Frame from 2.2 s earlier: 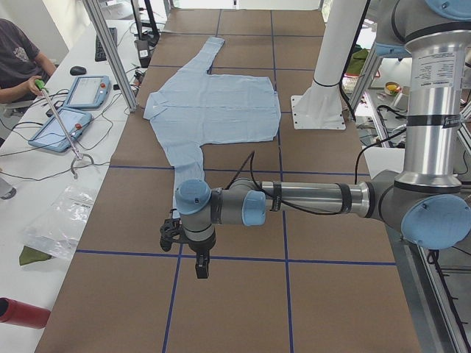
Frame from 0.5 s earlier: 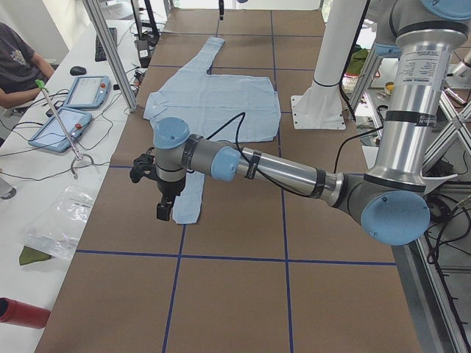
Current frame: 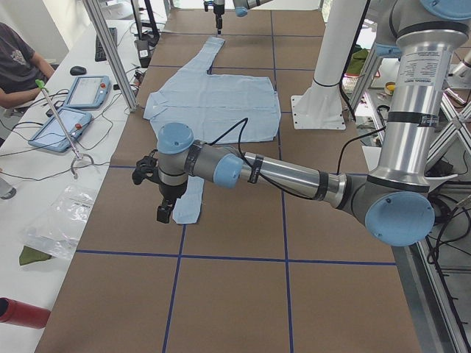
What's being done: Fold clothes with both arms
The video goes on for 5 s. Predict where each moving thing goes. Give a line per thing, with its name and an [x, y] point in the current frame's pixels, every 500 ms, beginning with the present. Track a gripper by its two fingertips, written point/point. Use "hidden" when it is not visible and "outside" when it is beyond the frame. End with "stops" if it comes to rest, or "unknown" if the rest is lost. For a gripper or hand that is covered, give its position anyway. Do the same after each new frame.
robot's right gripper: [220, 34]/[218, 29] [222, 41]/[220, 36] [222, 42]/[221, 37] [221, 43]/[219, 38] [221, 43]/[220, 38] [221, 42]/[220, 39] [222, 42]/[221, 39] [222, 42]/[221, 39] [220, 40]/[220, 40] [214, 34]/[214, 34] [204, 31]/[204, 31]

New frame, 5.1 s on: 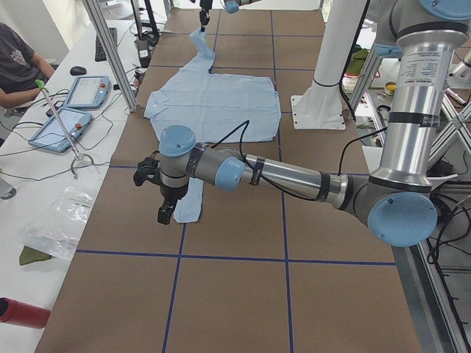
robot's left gripper: [167, 222]/[178, 200] [167, 226]/[179, 204] [166, 240]/[177, 217] [166, 246]/[177, 222] [165, 246]/[176, 222] [162, 243]/[171, 219] [161, 246]/[170, 222] stops
robot's right gripper: [203, 32]/[203, 32] [192, 49]/[192, 49] [185, 75]/[185, 74] [188, 92]/[188, 91] [193, 102]/[189, 96] [194, 103]/[189, 94] [191, 111]/[190, 101] [190, 113]/[191, 103] [189, 115]/[190, 105] [188, 117]/[190, 107] [188, 118]/[189, 109]

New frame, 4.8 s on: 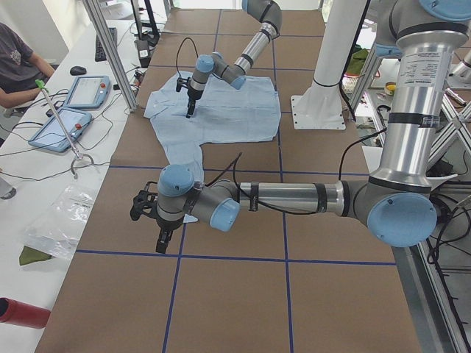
robot's left gripper: [163, 248]/[171, 224] [162, 249]/[171, 224] [161, 249]/[170, 225] [161, 249]/[170, 224] [164, 239]/[169, 215] [184, 226]/[184, 204] [197, 220]/[194, 201] [197, 224]/[193, 208] [196, 223]/[194, 211] stops
robot's right gripper: [188, 118]/[189, 108] [189, 120]/[189, 111] [187, 126]/[187, 117] [184, 125]/[183, 117] [182, 118]/[184, 111] [184, 99]/[187, 91] [190, 80]/[191, 72] [192, 70]/[194, 62] stops

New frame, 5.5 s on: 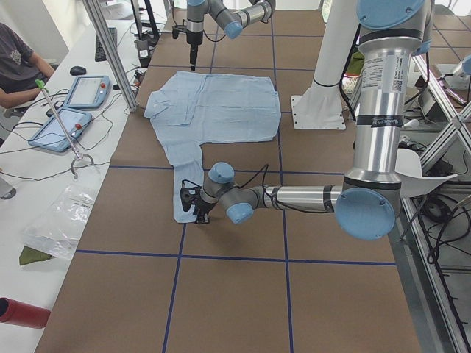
light blue long-sleeved shirt: [208, 118] [208, 118] [208, 117] [209, 116] [210, 113] [212, 109] stops
robot's left gripper: [197, 223]/[195, 214] [197, 222]/[195, 215] [196, 216]/[196, 216] [193, 193]/[193, 193] [184, 138]/[184, 138] [184, 84]/[184, 84] [201, 66]/[200, 66] [211, 78]/[211, 77] [227, 70]/[226, 66] [230, 76]/[225, 60] [216, 85]/[213, 69]
robot's right gripper: [193, 71]/[194, 63] [193, 70]/[194, 62] [193, 70]/[194, 62] [199, 63]/[200, 56] [206, 46]/[205, 38] [212, 31]/[210, 24] stops

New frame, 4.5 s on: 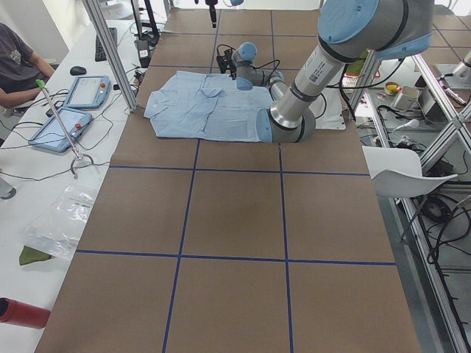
robot's left gripper: [230, 76]/[225, 60] [216, 85]/[212, 70] [208, 96]/[205, 81] [208, 98]/[205, 83] [212, 97]/[209, 82] [214, 91]/[211, 76] [218, 73]/[215, 57] [216, 74]/[214, 59] [221, 90]/[219, 74] [232, 98]/[230, 81] [241, 110]/[239, 93]
robot's right gripper: [215, 28]/[213, 22] [214, 28]/[212, 22] [213, 28]/[211, 22] [213, 28]/[211, 22] [213, 29]/[211, 22] [212, 29]/[211, 23] [212, 28]/[210, 22] [213, 27]/[211, 21] [221, 29]/[221, 23] [237, 48]/[237, 43] [251, 65]/[252, 60]

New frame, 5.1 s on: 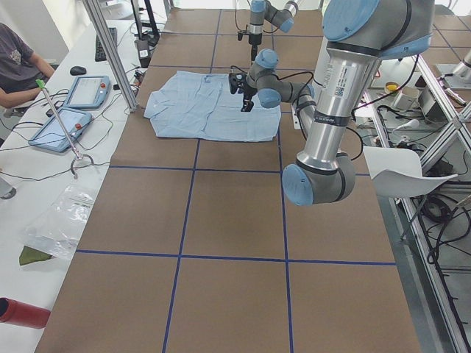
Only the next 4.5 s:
robot's left gripper: [242, 111]/[239, 95] [244, 115]/[242, 99] [245, 115]/[243, 99] [245, 116]/[243, 100] [245, 116]/[243, 100] [246, 116]/[243, 100] [246, 115]/[243, 99] [246, 115]/[243, 99] [246, 116]/[243, 100] [260, 127]/[255, 112]
robot's right gripper: [253, 67]/[253, 62] [263, 77]/[263, 71] [265, 79]/[265, 74] [265, 79]/[265, 76] [266, 80]/[266, 77] [267, 80]/[267, 77] [268, 80]/[268, 77] [268, 79]/[268, 78] stops

